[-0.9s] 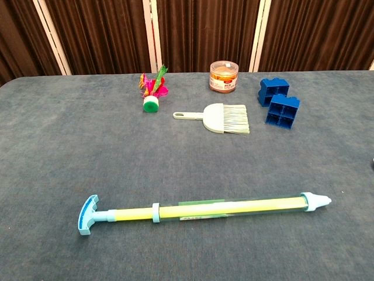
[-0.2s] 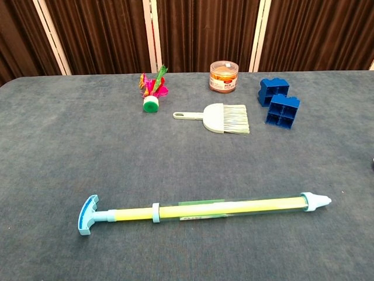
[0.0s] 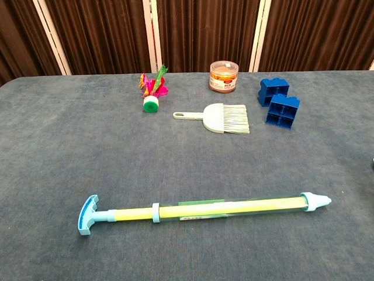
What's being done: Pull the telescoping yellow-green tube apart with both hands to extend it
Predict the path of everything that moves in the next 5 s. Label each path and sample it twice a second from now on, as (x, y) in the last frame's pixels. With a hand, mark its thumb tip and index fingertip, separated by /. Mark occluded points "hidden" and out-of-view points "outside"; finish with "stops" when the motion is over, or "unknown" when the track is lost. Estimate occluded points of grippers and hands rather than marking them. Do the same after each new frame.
yellow-green telescoping tube with blue handle: (203, 209) (203, 209) (203, 209) (205, 214) (205, 212) (206, 207) (205, 205) (210, 200) (216, 193) (221, 181) (221, 171)
left robot hand: outside outside outside outside outside outside (64, 197)/(77, 169) (98, 214)/(108, 182) (121, 208)/(124, 191) (116, 192)/(119, 183) (106, 182)/(107, 173)
right robot hand: outside (338, 212)/(337, 193) (322, 214)/(313, 191) (298, 220)/(290, 196) (287, 221)/(282, 202) (286, 217)/(282, 197) (286, 212)/(281, 192) (289, 206)/(285, 186) (296, 199)/(291, 180) (304, 187)/(302, 168) (320, 176)/(318, 159)

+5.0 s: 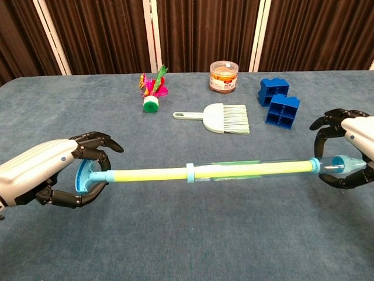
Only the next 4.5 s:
yellow-green telescoping tube with blue handle: (221, 171) (217, 165) (218, 157) (219, 152) (220, 150) (223, 154) (232, 171) (241, 197) stops
left robot hand: (106, 182)/(107, 173) (88, 184)/(91, 174) (69, 180)/(72, 171) (58, 179)/(61, 169) (47, 180)/(51, 169) (43, 182)/(51, 161) (55, 190)/(75, 128) (36, 182)/(53, 109) (6, 172)/(23, 92) outside
right robot hand: (320, 176)/(318, 159) (337, 162)/(337, 145) (358, 147)/(362, 134) outside outside outside outside outside outside outside

